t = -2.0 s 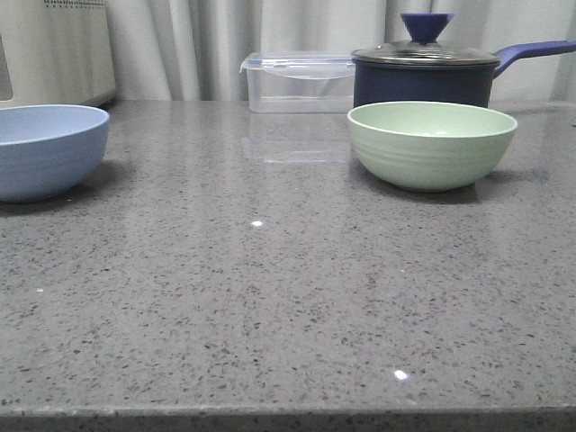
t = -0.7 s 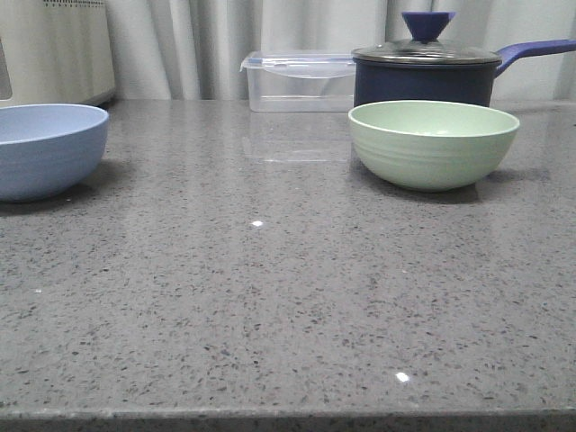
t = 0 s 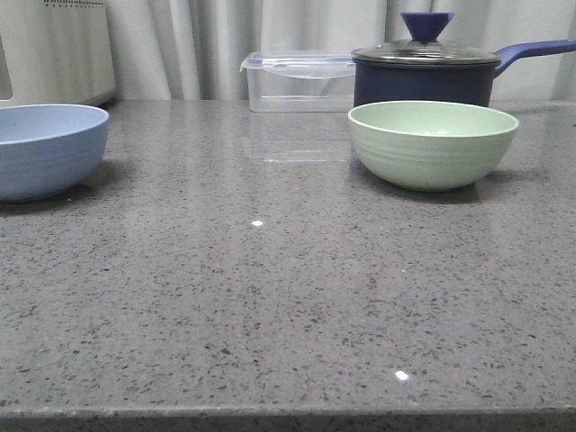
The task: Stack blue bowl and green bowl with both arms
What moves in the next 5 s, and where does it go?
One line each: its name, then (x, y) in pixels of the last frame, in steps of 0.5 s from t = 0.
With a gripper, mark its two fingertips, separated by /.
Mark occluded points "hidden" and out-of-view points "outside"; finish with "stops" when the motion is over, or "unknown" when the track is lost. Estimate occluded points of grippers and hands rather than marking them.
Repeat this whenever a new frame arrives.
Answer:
green bowl: (434, 145) (434, 145) (434, 145) (434, 145) (434, 145) (434, 145) (406, 128) (337, 140) (268, 153) (253, 157) (252, 158)
robot's right gripper: outside outside outside outside (471, 83)/(513, 87) (478, 103)/(488, 104) (457, 86)/(460, 87) (339, 100)/(342, 100) (320, 104)/(326, 105) (312, 83)/(336, 88) (358, 44)/(374, 48)

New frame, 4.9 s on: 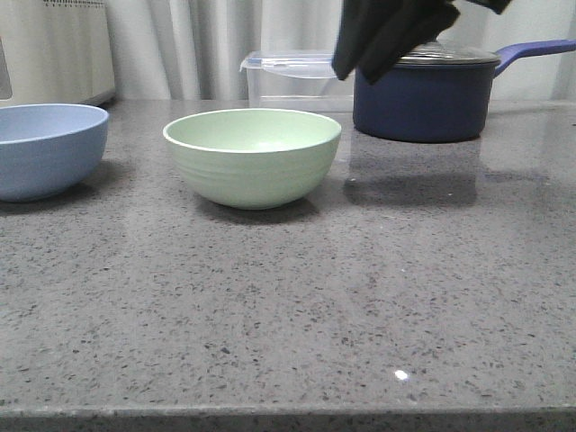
blue bowl: (20, 152) (20, 152) (20, 152) (20, 152) (20, 152) (19, 152) (27, 151) (35, 133) (98, 50) (194, 77) (227, 93)
robot's left gripper: outside outside outside outside outside outside outside outside outside outside (168, 15)/(171, 15)
robot's right gripper: (342, 30)/(366, 37) (378, 105)/(378, 105) (339, 138)/(339, 138) stops

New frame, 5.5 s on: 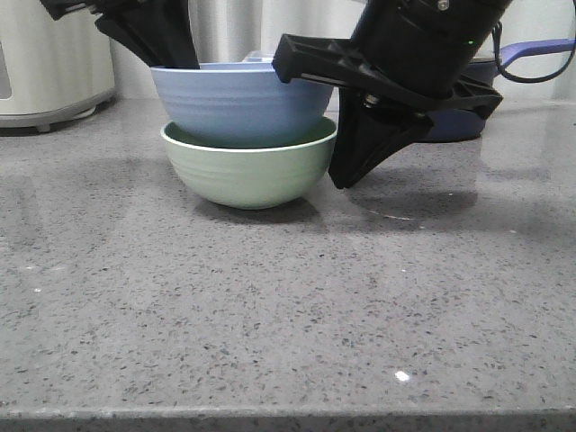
blue bowl: (243, 105) (247, 120) stops
robot's left gripper: (174, 18)/(179, 17) (161, 21)/(200, 12) outside outside outside outside outside outside outside outside outside
robot's right gripper: (339, 138)/(339, 138) (339, 138)/(339, 138) (380, 118)/(380, 118) (526, 77)/(526, 77) outside outside outside stops

